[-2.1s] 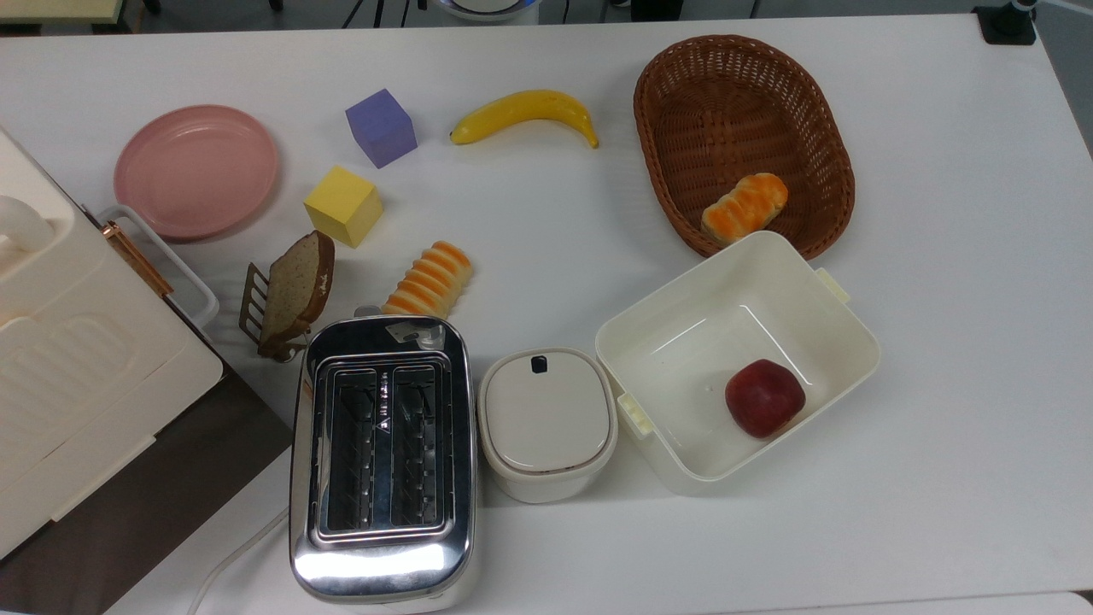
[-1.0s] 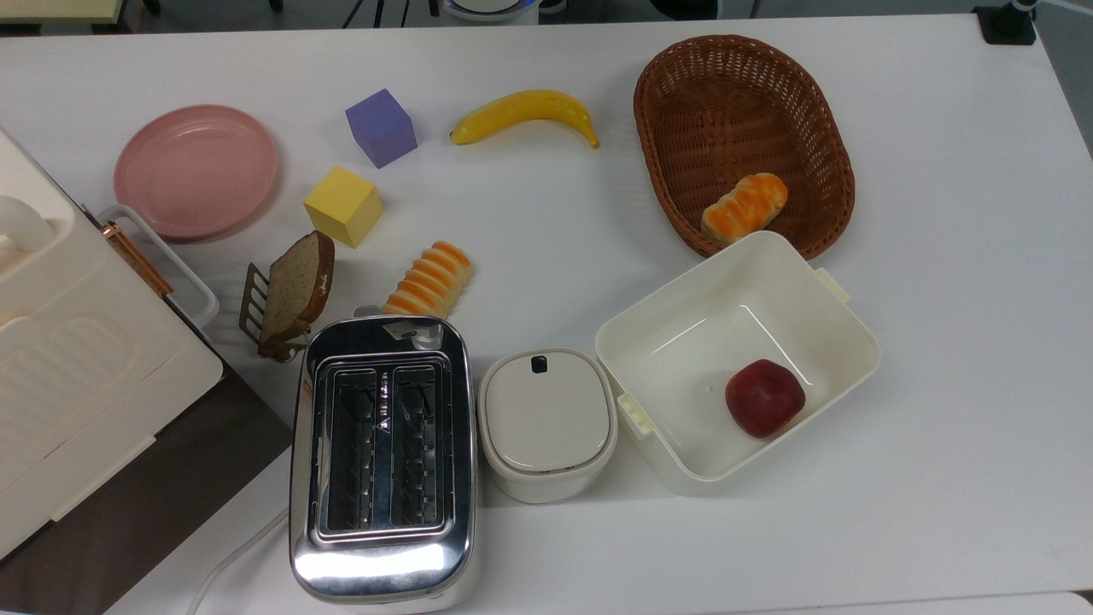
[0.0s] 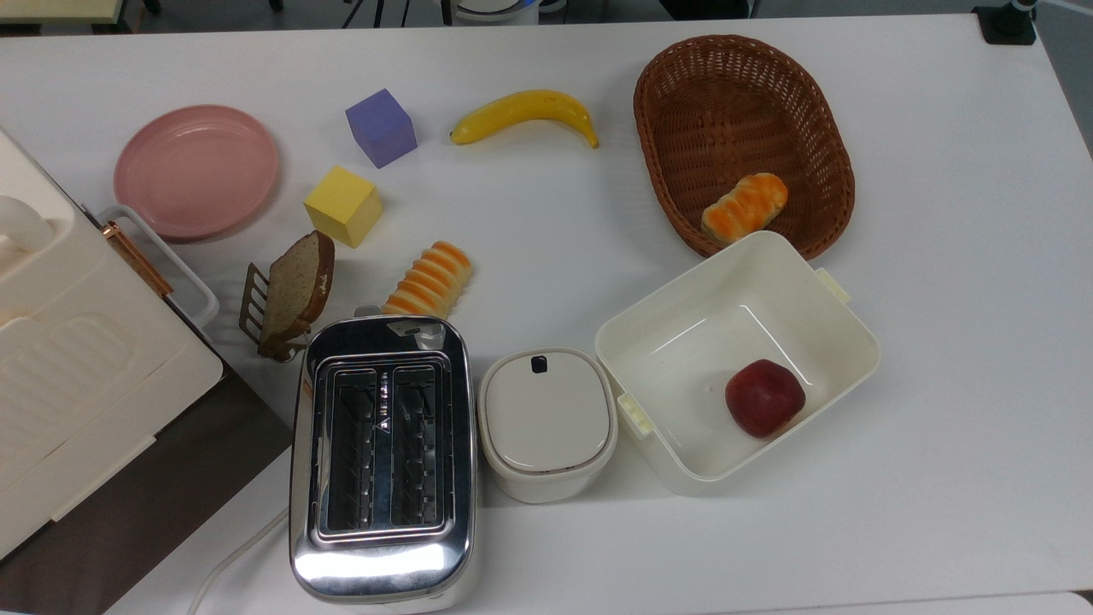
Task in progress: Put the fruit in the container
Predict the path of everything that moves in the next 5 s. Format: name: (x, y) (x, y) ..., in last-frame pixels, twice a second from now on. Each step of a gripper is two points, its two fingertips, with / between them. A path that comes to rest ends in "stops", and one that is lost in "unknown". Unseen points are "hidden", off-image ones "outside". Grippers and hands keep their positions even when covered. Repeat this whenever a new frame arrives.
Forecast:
gripper: outside/(444, 19) outside/(464, 12) outside/(535, 15) (458, 12)/(529, 37) (461, 21)/(526, 48) (464, 29)/(529, 55) (476, 76)/(539, 101) (478, 88)/(541, 112) (470, 88)/(527, 120) (469, 96)/(517, 138) (481, 100)/(528, 142)

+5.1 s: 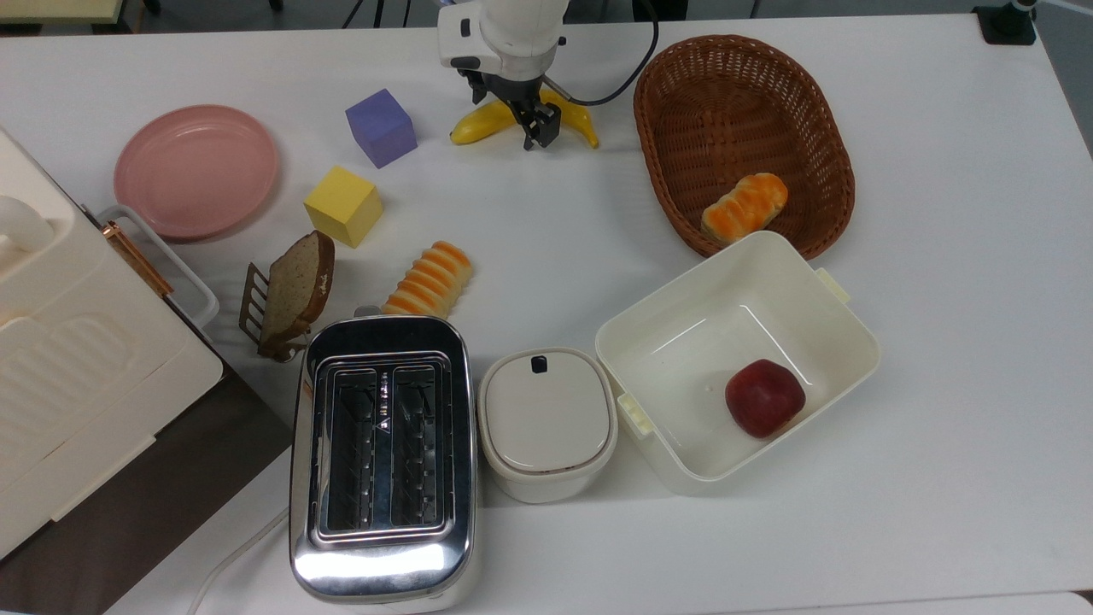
yellow banana: (524, 113) (528, 114) (530, 121) (534, 121) (546, 102) (596, 125) (660, 196) (710, 274) (721, 321) (711, 338) (677, 375)
gripper: (482, 101)/(529, 142) (494, 117)/(515, 135) (497, 121)/(514, 137) (493, 136)/(513, 151) (497, 113)/(526, 125) (551, 149)/(585, 155) (616, 215)/(651, 217) (673, 300)/(708, 301) (685, 352)/(719, 353) (676, 362)/(709, 364) (655, 366)/(703, 369)

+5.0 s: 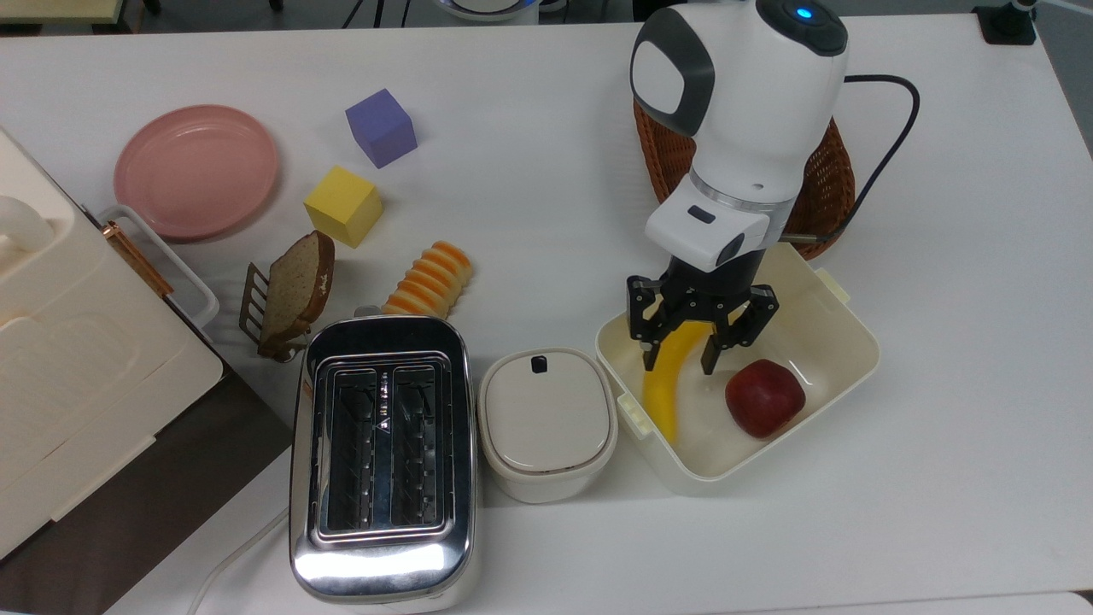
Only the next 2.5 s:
gripper: (653, 365)/(705, 369) (614, 273)/(710, 287) (424, 15)/(525, 52) outside outside outside

